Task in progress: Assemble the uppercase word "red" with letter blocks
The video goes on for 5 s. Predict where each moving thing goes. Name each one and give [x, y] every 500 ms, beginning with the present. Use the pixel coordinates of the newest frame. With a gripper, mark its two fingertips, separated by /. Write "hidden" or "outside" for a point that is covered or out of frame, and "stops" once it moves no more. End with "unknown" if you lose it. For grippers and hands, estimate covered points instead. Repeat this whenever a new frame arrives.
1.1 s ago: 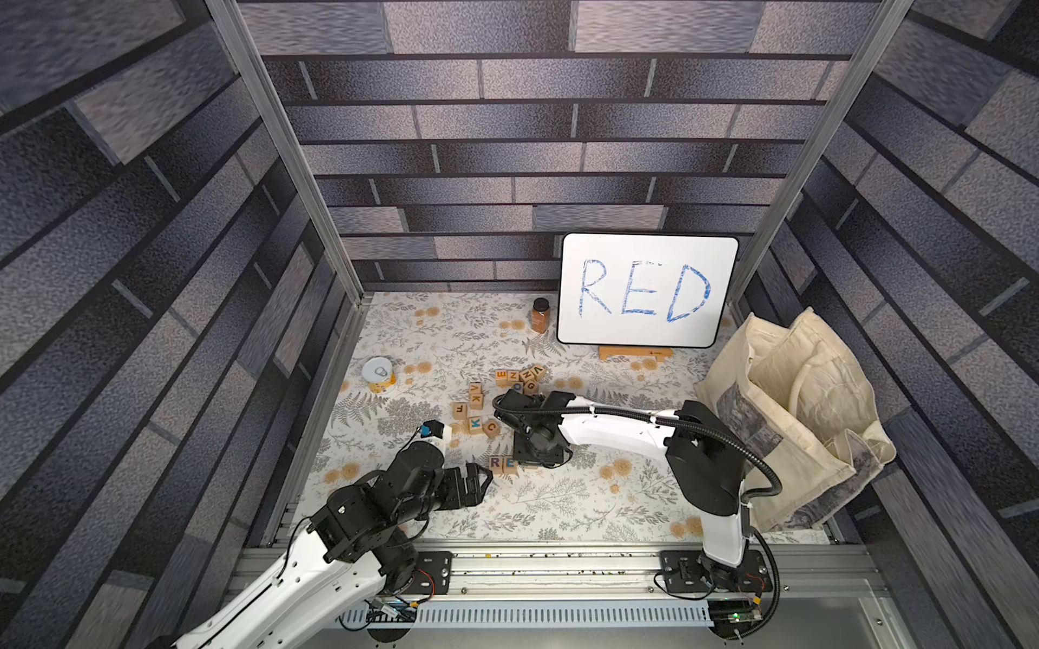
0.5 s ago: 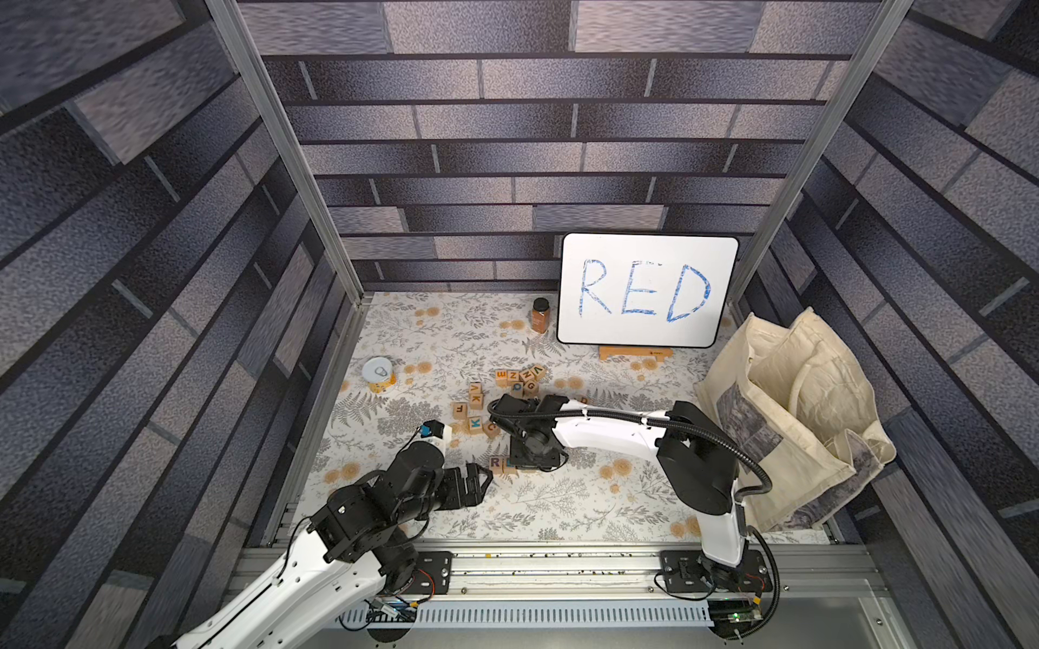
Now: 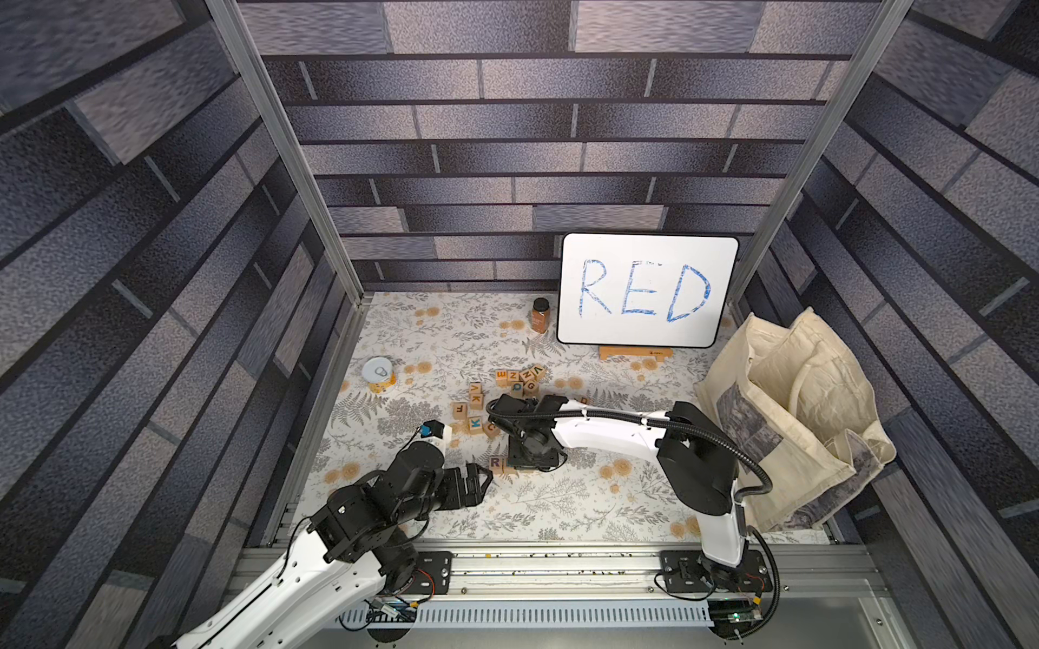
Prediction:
robot's left gripper: [454, 481]/[492, 477] [454, 481]/[492, 477] [454, 481]/[492, 477] [454, 481]/[492, 477] [455, 474]/[495, 472] [454, 436]/[494, 433] [436, 400]/[477, 395] [417, 388]/[457, 383] [391, 394]/[430, 385] [394, 386]/[431, 379] [398, 385]/[435, 380]
robot's right gripper: [520, 464]/[533, 465] [518, 465]/[531, 465] [517, 464]/[534, 464] [517, 458]/[533, 458] [509, 451]/[552, 448] [524, 431]/[565, 424] [573, 385]/[614, 382] [620, 370]/[660, 371] [663, 379]/[702, 384] [659, 371]/[697, 375] [659, 379]/[697, 383]

